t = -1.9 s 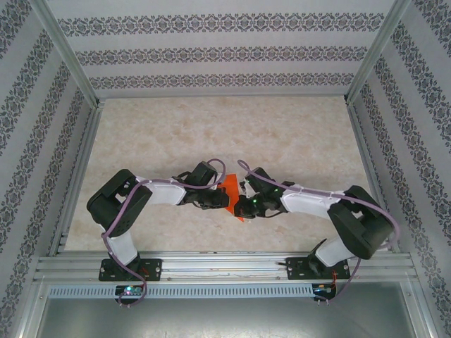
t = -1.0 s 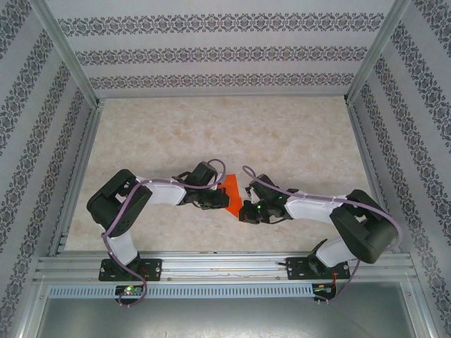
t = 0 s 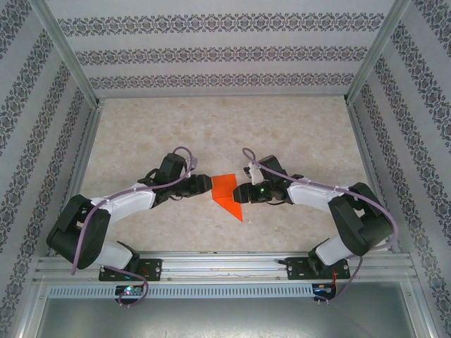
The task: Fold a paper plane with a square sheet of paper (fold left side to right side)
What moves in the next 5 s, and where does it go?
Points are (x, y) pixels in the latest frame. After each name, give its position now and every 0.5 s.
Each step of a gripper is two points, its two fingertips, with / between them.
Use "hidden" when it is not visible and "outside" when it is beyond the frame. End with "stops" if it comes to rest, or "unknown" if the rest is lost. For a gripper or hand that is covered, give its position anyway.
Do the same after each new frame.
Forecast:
robot's left gripper: (204, 188)/(213, 185) (200, 187)/(208, 183) (211, 184)/(217, 180) (216, 182)/(218, 181) (218, 179)/(220, 177) (223, 175)/(225, 173) (224, 174)/(226, 173) (220, 171)/(223, 170) (202, 174)/(206, 172) (207, 189)/(211, 187) (219, 198)/(225, 195)
robot's right gripper: (233, 198)/(243, 197) (235, 195)/(235, 195) (238, 193)/(238, 193) (237, 189)/(243, 189) (232, 201)/(243, 196) (229, 208)/(239, 203) (233, 206)/(240, 202) (238, 204)/(238, 204) (237, 206)/(237, 206) (233, 208)/(233, 208) (231, 209)/(231, 209)

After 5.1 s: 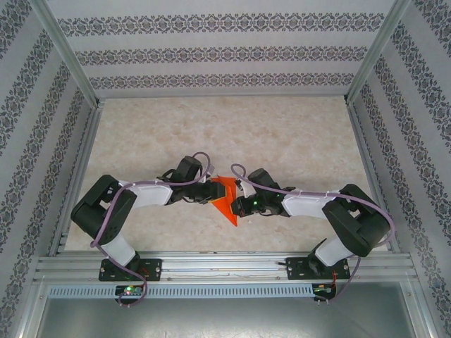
robot's left gripper: (220, 198)/(227, 195) (223, 197)/(229, 195) (222, 197)/(229, 195) (222, 197)/(228, 195) (222, 197)/(228, 195) (222, 197)/(228, 195) (222, 197)/(228, 195) (222, 197)/(228, 195) (222, 197)/(229, 194) (219, 192)/(227, 190) (229, 191)/(230, 191)
robot's right gripper: (231, 210)/(231, 210) (231, 210)/(231, 210) (231, 210)/(231, 210) (230, 206)/(236, 205) (233, 201)/(239, 202) (230, 202)/(233, 202) stops

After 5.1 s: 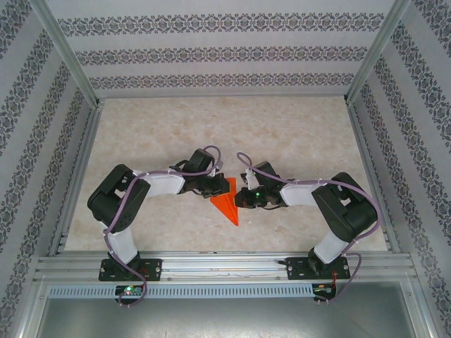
robot's right gripper: (234, 204)/(234, 204) (234, 204)/(234, 204) (234, 204)/(234, 204) (233, 202)/(237, 203) (235, 203)/(235, 203) (232, 213)/(232, 213) (232, 218)/(232, 218) (231, 220)/(231, 220) stops

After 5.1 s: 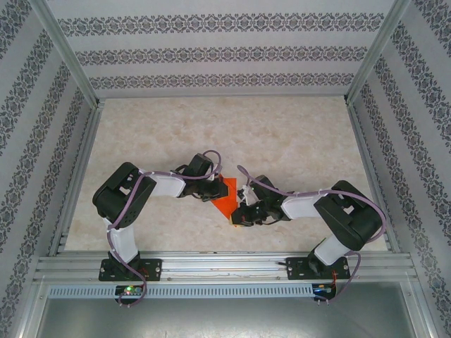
robot's right gripper: (230, 223)/(230, 223) (230, 216)/(230, 216) (228, 212)/(228, 212) (227, 214)/(227, 214) (228, 217)/(228, 217) (229, 223)/(229, 223) (231, 227)/(231, 227) (236, 222)/(236, 222) (231, 210)/(231, 210) stops

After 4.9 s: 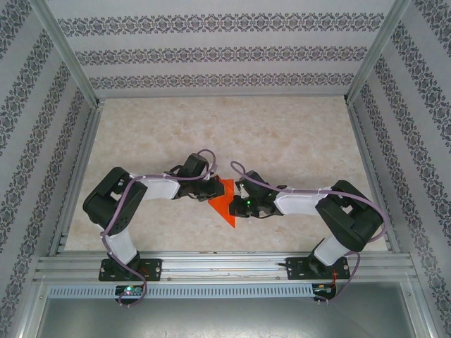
robot's left gripper: (225, 193)/(225, 193) (225, 193)/(225, 193) (227, 193)/(227, 193) (225, 189)/(225, 189) (222, 183)/(222, 183) (219, 176)/(219, 176) (210, 168)/(211, 167) (227, 184)/(227, 184) (225, 187)/(225, 187) stops
robot's right gripper: (231, 212)/(231, 212) (233, 212)/(233, 212) (234, 211)/(234, 211) (234, 211)/(234, 211) (235, 211)/(235, 211) (235, 211)/(235, 211) (234, 211)/(235, 211) (235, 210)/(235, 210) (234, 210)/(235, 210) (236, 202)/(236, 202) (228, 203)/(228, 203)

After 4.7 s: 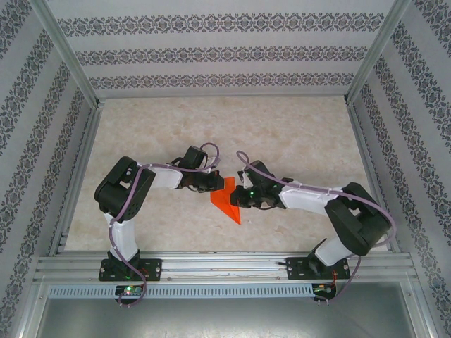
orange paper: (225, 197) (225, 197) (224, 198) (224, 198) (224, 198) (224, 198) (224, 198) (224, 197) (224, 197) (224, 197) (225, 184)
robot's left gripper: (225, 187)/(225, 187) (224, 187)/(225, 187) (224, 187)/(225, 187) (224, 187)/(224, 187) (224, 187)/(224, 187) (224, 187)/(224, 187) (224, 187)/(224, 187) (224, 186)/(226, 186) (215, 163)/(221, 163) (191, 171)/(200, 171) (185, 163)/(197, 164)
robot's right gripper: (231, 202)/(231, 202) (226, 200)/(226, 200) (225, 200)/(225, 200) (226, 205)/(226, 205) (229, 210)/(229, 210) (232, 215)/(232, 215) (234, 220)/(234, 220) (242, 228)/(242, 228) (236, 198)/(246, 199) (228, 194)/(232, 194) (233, 176)/(233, 176)

